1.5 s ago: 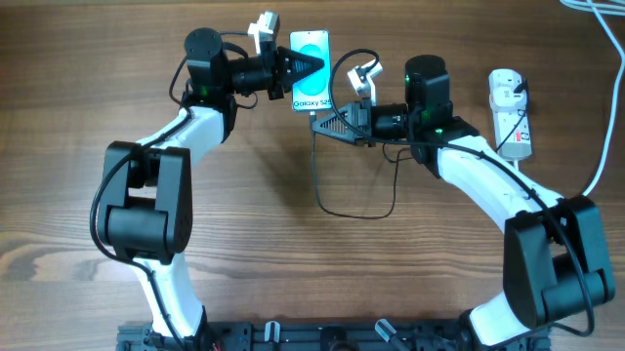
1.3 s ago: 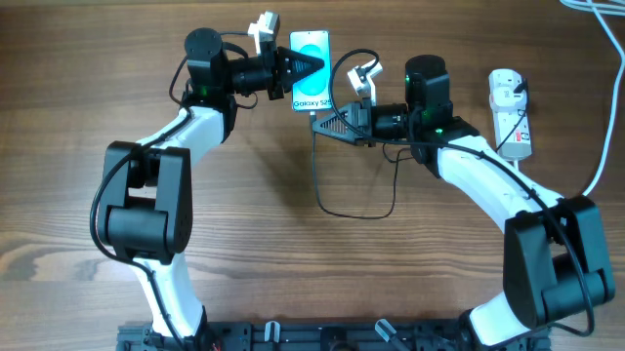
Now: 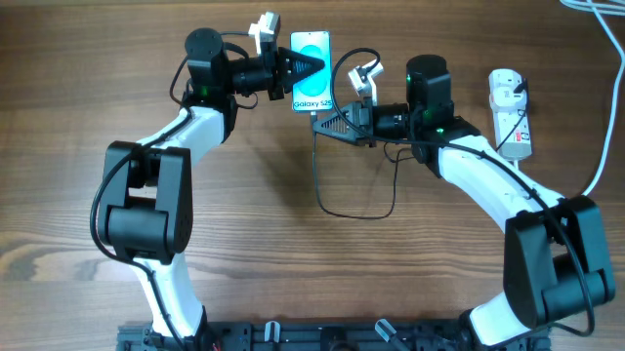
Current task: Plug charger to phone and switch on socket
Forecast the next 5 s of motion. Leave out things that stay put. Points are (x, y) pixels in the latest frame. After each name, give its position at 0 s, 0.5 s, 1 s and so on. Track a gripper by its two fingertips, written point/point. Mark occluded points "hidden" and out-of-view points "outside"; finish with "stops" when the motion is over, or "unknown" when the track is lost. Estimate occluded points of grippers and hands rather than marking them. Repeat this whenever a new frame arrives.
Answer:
blue-screen Galaxy phone: (311, 71) (311, 73) (310, 72) (309, 70) (309, 72) (309, 73) (309, 74) (312, 78) (319, 91) (329, 111) (340, 136)
black charging cable: (395, 170) (396, 170) (396, 169) (394, 169) (394, 169) (394, 170) (394, 170) (392, 174) (393, 182) (401, 190) (408, 200)
robot's left gripper: (322, 66)/(322, 66) (323, 68)/(323, 68) (322, 67)/(322, 67) (321, 65)/(321, 65) (321, 67)/(322, 67) (322, 69)/(322, 69) (322, 69)/(322, 69) (326, 74)/(326, 74) (328, 82)/(328, 82) (350, 114)/(350, 114) (348, 133)/(348, 133)
robot's right gripper: (315, 127)/(316, 127) (315, 127)/(315, 127) (315, 124)/(315, 124) (314, 121)/(314, 121) (313, 122)/(313, 122) (313, 124)/(313, 124) (313, 123)/(313, 123) (316, 131)/(317, 131) (341, 144)/(360, 145) (361, 168)/(391, 160) (365, 175)/(396, 165)

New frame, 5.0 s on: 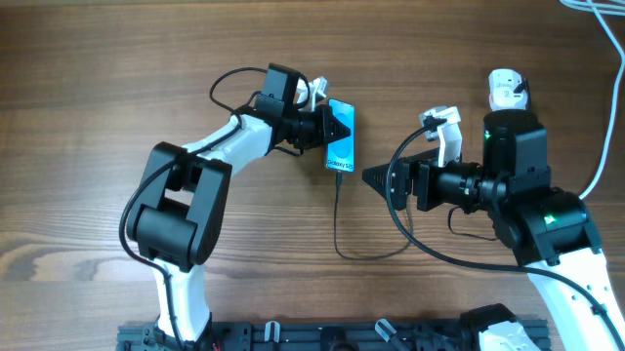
blue-screen Galaxy phone: (340, 136) (337, 145) (330, 149) (326, 151) stops
robot's left gripper: (348, 133)/(348, 133) (344, 143)/(345, 143) (331, 144)/(361, 135) (304, 148)/(337, 133) (262, 154)/(295, 132) (242, 149)/(277, 127) stops
robot's right gripper: (365, 175)/(396, 165) (365, 175)/(397, 166) (365, 177)/(397, 167) (379, 168)/(420, 163) (420, 134)/(460, 140) (538, 95)/(539, 95) (546, 110)/(547, 110) (530, 115)/(530, 115) (525, 111)/(525, 112) (523, 110)/(523, 110) (525, 124)/(525, 124)

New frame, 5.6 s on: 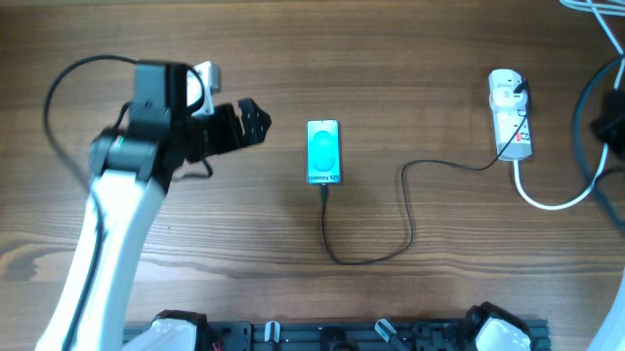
robot's left gripper: (224, 134)/(269, 123) (200, 152)/(256, 171) (200, 168)/(255, 185) (199, 182)/(254, 199) (116, 182)/(179, 177) (144, 174)/(189, 169) (144, 196)/(179, 178) stops
robot's right gripper: (607, 96)/(607, 96) (526, 159)/(574, 167) (507, 175)/(559, 188) (507, 175)/(559, 188) (507, 175)/(559, 189) (507, 175)/(559, 189) (507, 175)/(559, 189) (507, 175)/(559, 189) (507, 175)/(559, 189) (486, 180)/(544, 183) (444, 180)/(496, 168)

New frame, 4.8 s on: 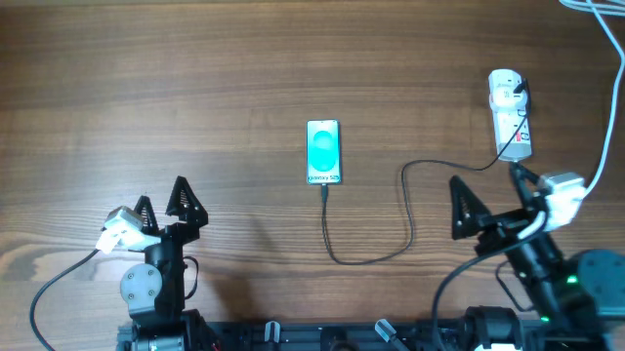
robot's right gripper: (453, 177)/(509, 165) (456, 177)/(499, 180) (454, 175)/(495, 181) stops

